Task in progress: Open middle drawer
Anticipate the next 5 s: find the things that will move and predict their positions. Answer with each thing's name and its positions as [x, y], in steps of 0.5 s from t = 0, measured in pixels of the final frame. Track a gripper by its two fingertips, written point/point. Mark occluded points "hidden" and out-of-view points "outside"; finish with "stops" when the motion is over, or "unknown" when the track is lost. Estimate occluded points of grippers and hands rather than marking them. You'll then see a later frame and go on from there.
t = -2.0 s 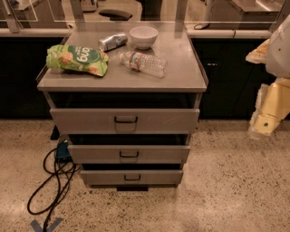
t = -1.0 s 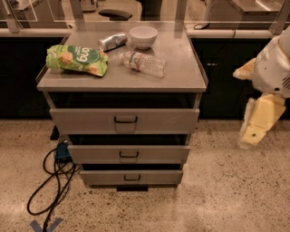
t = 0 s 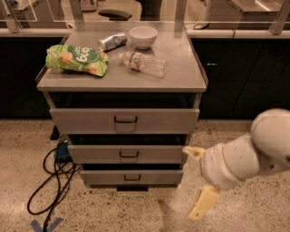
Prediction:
robot gripper: [183, 149]/[192, 218] [168, 182]/[175, 230] [169, 185]/[174, 230] [172, 177]/[171, 226] [179, 155]/[168, 208] [182, 144]/[168, 193] [188, 142]/[172, 190] [184, 146]/[168, 190] [174, 147]/[160, 189] [164, 147]/[152, 188] [160, 146]/[148, 185]

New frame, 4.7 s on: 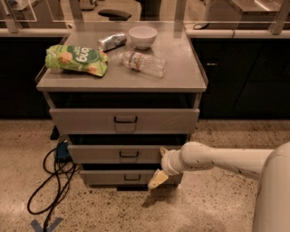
robot gripper: [161, 148]/[149, 187] [160, 145]/[148, 184] [161, 142]/[148, 180] [161, 139]/[148, 177] [159, 140]/[145, 177] [156, 140]/[140, 176] [154, 140]/[139, 173] [152, 140]/[140, 168] [151, 142]/[143, 158] [149, 145]/[143, 158] [148, 148]/[143, 160]

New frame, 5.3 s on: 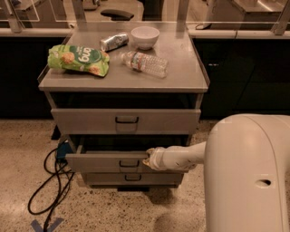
gray drawer with black handle: [128, 156] [128, 159] [128, 162] [128, 165] [127, 168] [127, 170] [126, 172] stops
robot gripper: [147, 151]/[143, 162] [147, 157]/[143, 167] [146, 164]/[142, 174] [146, 170]/[143, 181] [146, 176]/[143, 186] [147, 180]/[144, 191] [146, 184]/[143, 195] [147, 186]/[144, 197] [147, 187]/[144, 198] [150, 183]/[143, 201] [157, 171]/[141, 210]

